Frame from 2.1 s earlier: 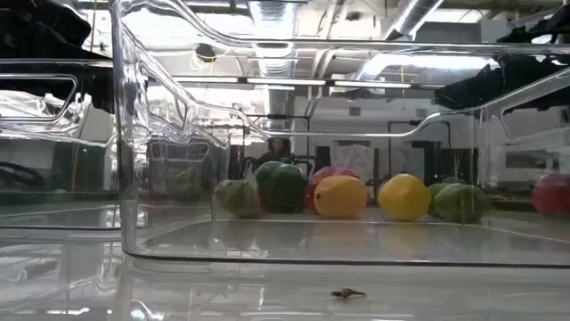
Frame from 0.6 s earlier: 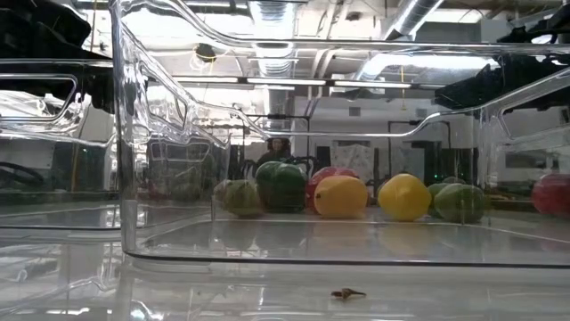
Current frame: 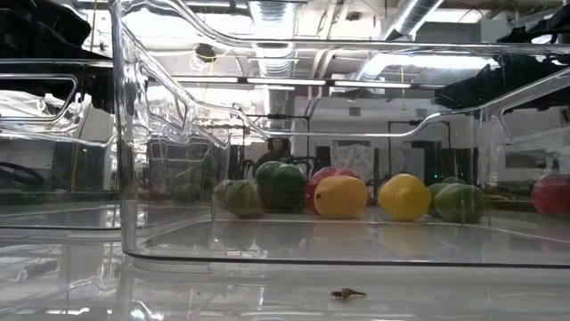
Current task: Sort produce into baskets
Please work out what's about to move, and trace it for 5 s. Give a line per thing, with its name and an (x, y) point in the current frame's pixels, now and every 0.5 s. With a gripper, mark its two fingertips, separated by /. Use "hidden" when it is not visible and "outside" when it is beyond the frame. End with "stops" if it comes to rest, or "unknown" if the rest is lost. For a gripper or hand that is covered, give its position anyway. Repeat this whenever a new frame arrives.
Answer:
robot's left gripper: (147, 86)/(117, 68) (147, 86)/(117, 68) (147, 86)/(117, 68) (151, 94)/(132, 65) (154, 97)/(143, 65) (157, 63)/(149, 29) (189, 81)/(198, 62) (242, 123)/(249, 110) (262, 175)/(265, 167) (261, 182)/(263, 178) (266, 172)/(268, 166)
robot's right gripper: (434, 98)/(435, 105) (434, 98)/(435, 105) (434, 98)/(435, 105) (434, 98)/(435, 105) (434, 97)/(435, 104) (437, 92)/(434, 105) (445, 87)/(439, 102) (445, 98)/(440, 112) (443, 86)/(439, 100) (440, 60)/(435, 76) (419, 70)/(415, 84)

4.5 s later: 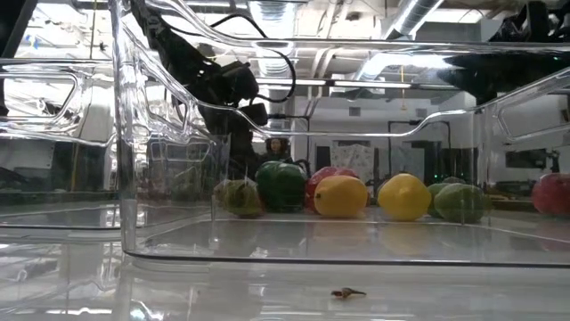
long dark red chili pepper: hidden hidden hidden hidden (283, 116) (302, 59) (316, 114) (328, 200) (322, 200) stops
green bell pepper: (281, 186) (281, 186) (281, 186) (281, 186) (281, 186) (281, 186) (281, 186) (281, 186) (281, 186) (281, 187) (284, 171)
robot's left gripper: (261, 182)/(263, 178) (266, 172)/(268, 166) (262, 202)/(264, 200) (260, 204)/(260, 205) (259, 148)/(258, 146) (261, 98)/(254, 90) (275, 65)/(267, 54) (301, 81)/(290, 55) (304, 124)/(306, 119) (294, 166)/(284, 179) (284, 183)/(268, 201)
robot's right gripper: (440, 60)/(435, 76) (419, 70)/(415, 84) (410, 70)/(406, 85) (410, 71)/(406, 85) (410, 68)/(405, 82) (409, 66)/(405, 81) (409, 66)/(405, 82) (409, 69)/(405, 85) (409, 70)/(405, 85) (409, 75)/(406, 89) (409, 75)/(406, 90)

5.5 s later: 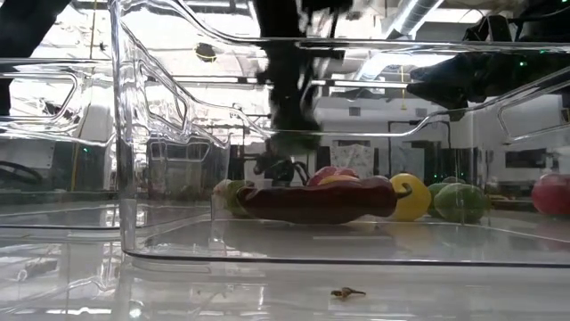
green bell pepper: (294, 131) (351, 78) (416, 136) (457, 169) (474, 169) stops
red bell pepper: (333, 189) (333, 189) (333, 189) (334, 189) (335, 188) (338, 189) (343, 188) (346, 189) (347, 189) (338, 189) (332, 189)
robot's left gripper: (312, 128)/(304, 136) (395, 36)/outside (371, 83)/(364, 71) (330, 152)/(314, 161) (335, 172)/(308, 190) (335, 183)/(310, 202) (338, 183)/(324, 194) (329, 164)/(321, 174) (338, 164)/(331, 177) (322, 172)/(323, 179) (325, 172)/(320, 181)
robot's right gripper: (409, 75)/(406, 90) (409, 79)/(406, 93) (409, 78)/(406, 92) (409, 78)/(406, 92) (409, 76)/(406, 91) (409, 77)/(406, 91) (409, 77)/(406, 91) (410, 115)/(408, 127) (402, 158)/(403, 166) (368, 195)/(371, 195) (362, 185)/(366, 185)

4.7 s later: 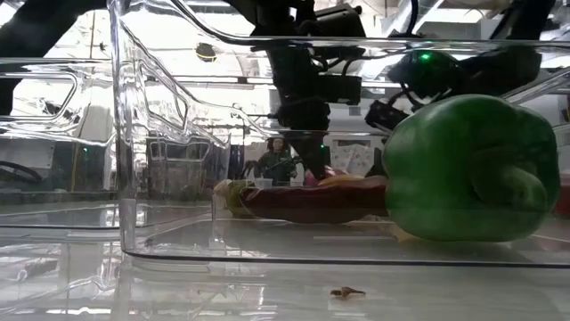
red bell pepper: (332, 189) (332, 189) (332, 189) (337, 183) (360, 118) (358, 73) (303, 149) (272, 168) (254, 179) stops
orange-yellow lemon: (343, 196) (343, 196) (343, 196) (343, 196) (343, 196) (343, 196) (343, 196) (344, 196) (345, 196) (345, 196) (344, 178)
robot's left gripper: (322, 173)/(321, 180) (330, 169)/(320, 180) (334, 182)/(319, 192) (333, 185)/(322, 191) (351, 136)/(344, 137) (353, 42)/(332, 4) (349, 74)/(325, 49) (328, 154)/(320, 147) (347, 183)/(339, 184) (346, 190)/(343, 195) (337, 170)/(333, 170)
robot's right gripper: (352, 197)/(357, 195) (375, 175)/(376, 176) (387, 154)/(389, 156) (394, 149)/(396, 152) (411, 130)/(413, 134) (413, 128)/(416, 132) (411, 121)/(413, 126) stops

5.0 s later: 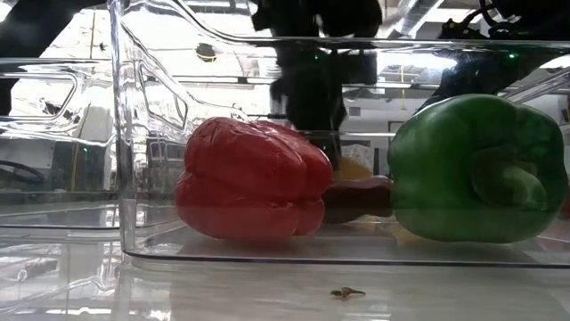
orange-yellow lemon: (344, 178) (266, 77) (210, 126) (154, 175) (161, 187) (146, 188) (138, 187) stops
clear plastic bin: (96, 145) (96, 145) (96, 145) (96, 145) (96, 145) (86, 142) stops
robot's left gripper: (337, 170)/(333, 170) (267, 75)/(257, 60) (196, 95)/(184, 92) (180, 124)/(154, 118) (254, 116)/(253, 117) (235, 174)/(235, 174) (254, 172)/(258, 172) (242, 193)/(244, 197) (228, 192)/(227, 195) (228, 193)/(226, 194) (230, 188)/(229, 188)

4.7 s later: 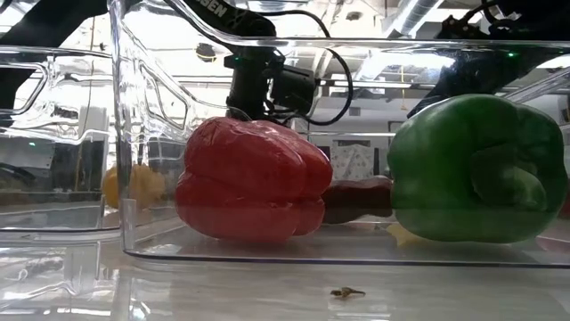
white garlic bulb: hidden hidden hidden (221, 39) (245, 20) hidden hidden hidden hidden hidden hidden
robot's left gripper: (229, 193)/(228, 194) (250, 159)/(250, 156) (268, 79)/(256, 59) (204, 45)/(187, 20) (283, 28)/outside (304, 76)/(293, 60) (285, 131)/(258, 132) (292, 144)/(259, 150) (298, 146)/(274, 151) (271, 156)/(259, 151) (261, 185)/(243, 185)

